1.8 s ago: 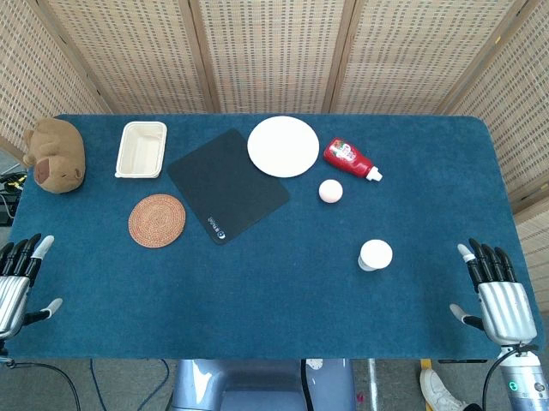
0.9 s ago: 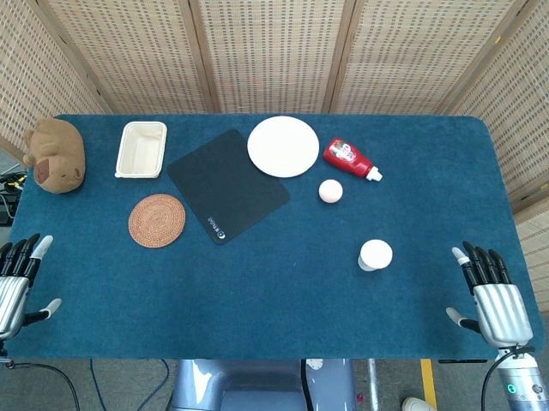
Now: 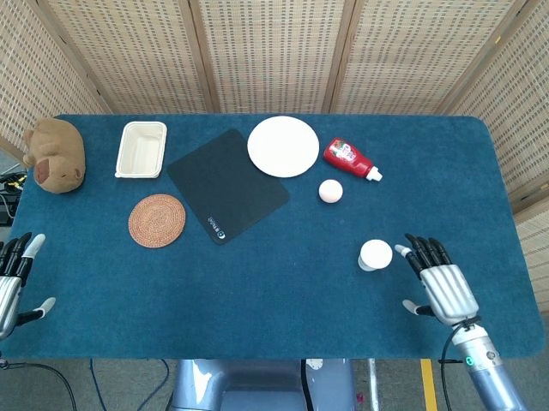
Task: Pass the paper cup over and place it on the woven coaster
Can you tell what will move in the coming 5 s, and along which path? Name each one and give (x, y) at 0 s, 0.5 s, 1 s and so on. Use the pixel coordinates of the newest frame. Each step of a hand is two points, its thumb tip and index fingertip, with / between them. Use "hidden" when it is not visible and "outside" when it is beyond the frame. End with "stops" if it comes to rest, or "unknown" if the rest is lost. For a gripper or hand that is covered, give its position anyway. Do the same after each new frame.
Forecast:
white paper cup: (375, 255) (375, 255) (375, 255) (375, 256) (372, 259) (347, 252) (297, 250) (261, 249) (249, 248) stops
right robot hand: (404, 301)/(396, 247) (385, 290)/(375, 242) (376, 282)/(366, 237) (375, 276)/(368, 236) (373, 275)/(367, 240) (349, 267)/(341, 232) (302, 265)/(288, 229) (267, 264)/(252, 229) (257, 264)/(239, 227) (271, 263)/(248, 216) (335, 263)/(320, 209)

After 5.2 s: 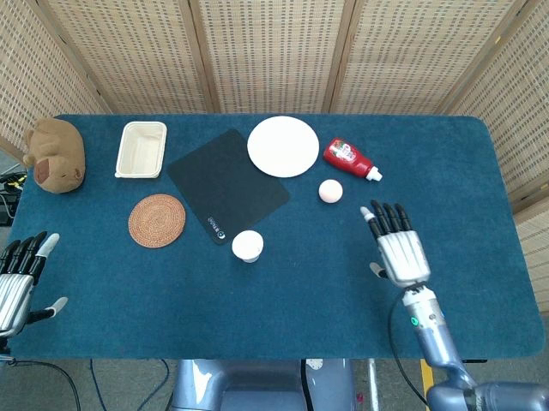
white paper cup: (248, 247) (248, 247) (248, 247) (248, 247) (248, 247) (248, 247) (248, 247) (246, 253) (236, 243) (172, 221) (132, 216)
left robot hand: (66, 299)/(57, 235) (85, 297)/(80, 234) (126, 276)/(138, 214) (160, 263)/(188, 206) (199, 263)/(231, 210) (218, 265)/(252, 216) (231, 271)/(264, 224) (236, 272)/(261, 237) (224, 262)/(249, 225) (160, 240)/(177, 201) (124, 233)/(135, 195)
right robot hand: (371, 265)/(362, 208) (413, 291)/(414, 235) (420, 296)/(427, 240) (427, 294)/(439, 236) (433, 291)/(450, 233) (437, 289)/(457, 232) (441, 289)/(463, 231) (443, 289)/(467, 230) (442, 289)/(465, 231) (439, 291)/(459, 233) (432, 294)/(451, 235)

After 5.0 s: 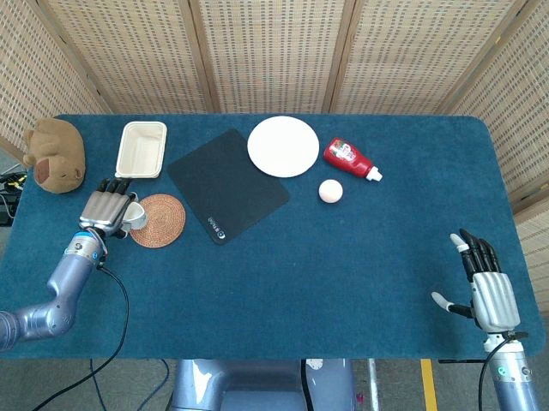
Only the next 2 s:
white paper cup: (132, 216) (141, 215) (150, 214) stops
left robot hand: (124, 233)/(135, 195) (133, 234)/(145, 194) (138, 235)/(155, 188) (138, 232)/(153, 187) (107, 275)/(104, 213)
right robot hand: (432, 294)/(451, 235) (433, 293)/(452, 235) (433, 293)/(452, 235) (428, 295)/(445, 235) (424, 296)/(439, 238)

